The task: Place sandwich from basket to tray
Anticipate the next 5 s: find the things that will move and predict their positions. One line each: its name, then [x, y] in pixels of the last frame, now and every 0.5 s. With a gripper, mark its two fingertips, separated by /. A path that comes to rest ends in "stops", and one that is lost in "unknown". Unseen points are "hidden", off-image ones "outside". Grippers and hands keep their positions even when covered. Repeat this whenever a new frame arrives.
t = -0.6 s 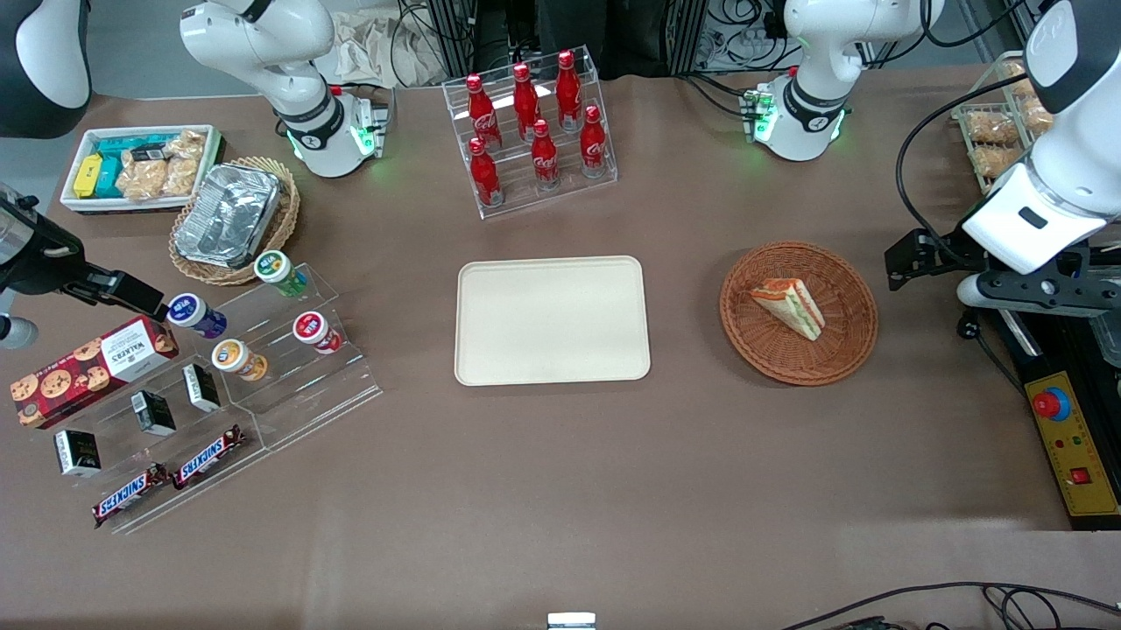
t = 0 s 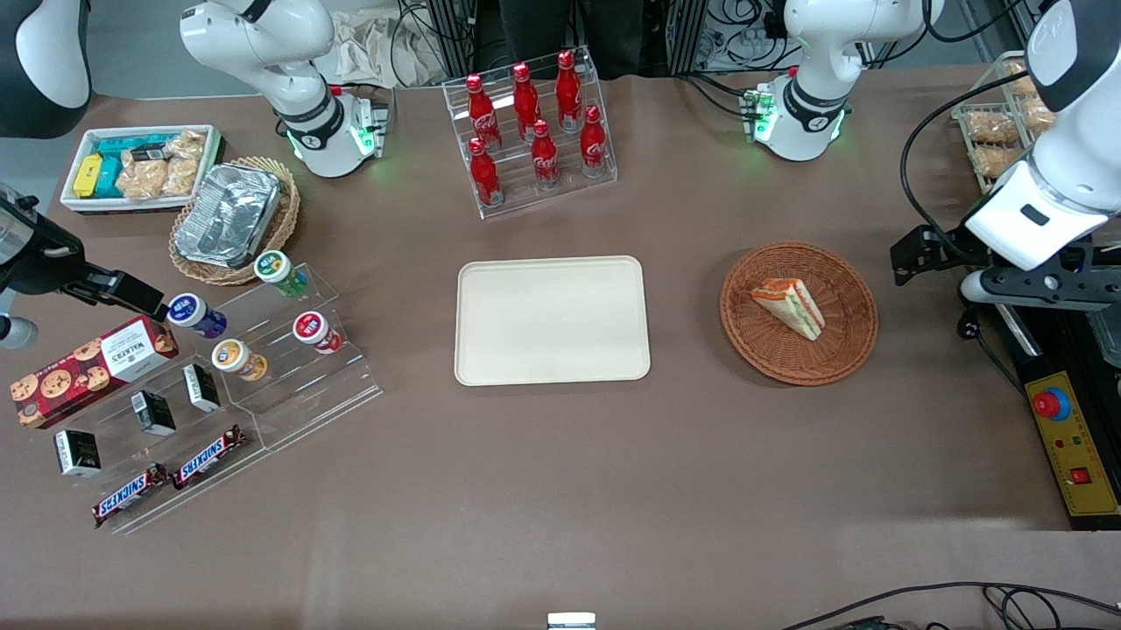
gripper: [897, 280]/[969, 285] [914, 261]/[980, 245] [877, 249]/[928, 216] [830, 269]/[869, 233] [804, 285]/[833, 252] [789, 300]/[817, 267] [781, 308]/[807, 276] [777, 313]/[802, 282] [776, 310]/[790, 293] [790, 308]/[799, 297] [800, 283]/[810, 277]

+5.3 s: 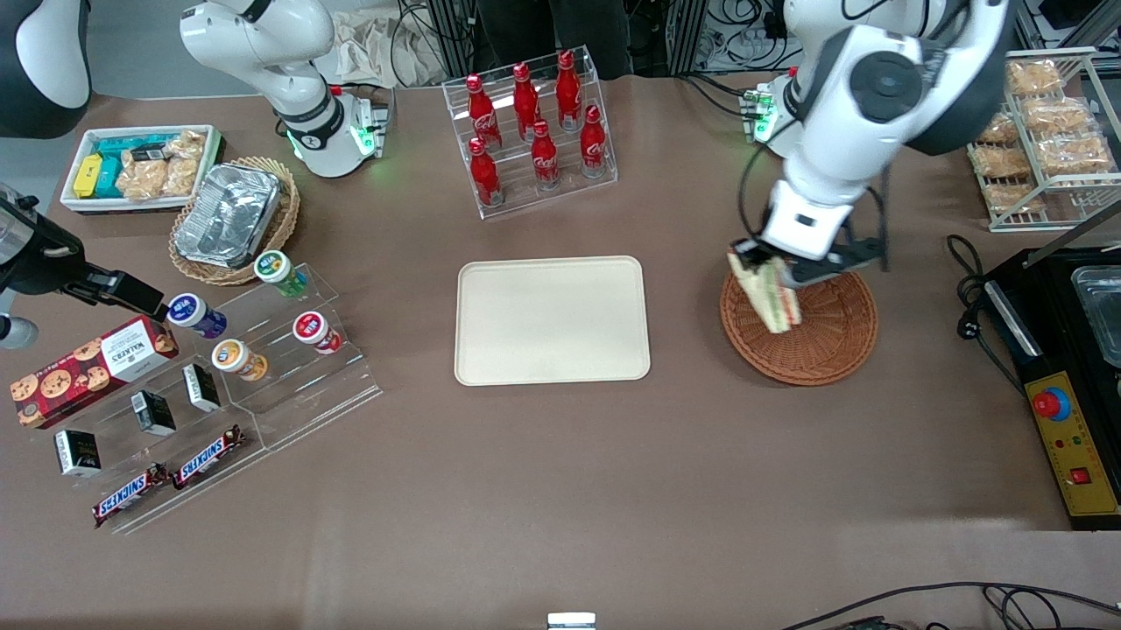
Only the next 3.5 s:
triangular sandwich: [765, 292] [684, 292] [646, 299] [636, 309] [625, 320] [621, 321] stops
gripper: [752, 271]/[763, 267] [657, 255]/[669, 255] [623, 280]/[634, 280] [611, 296]/[620, 297] [604, 301]/[629, 304] [641, 292]/[695, 290] [749, 297]/[812, 297] [857, 293]/[920, 298]

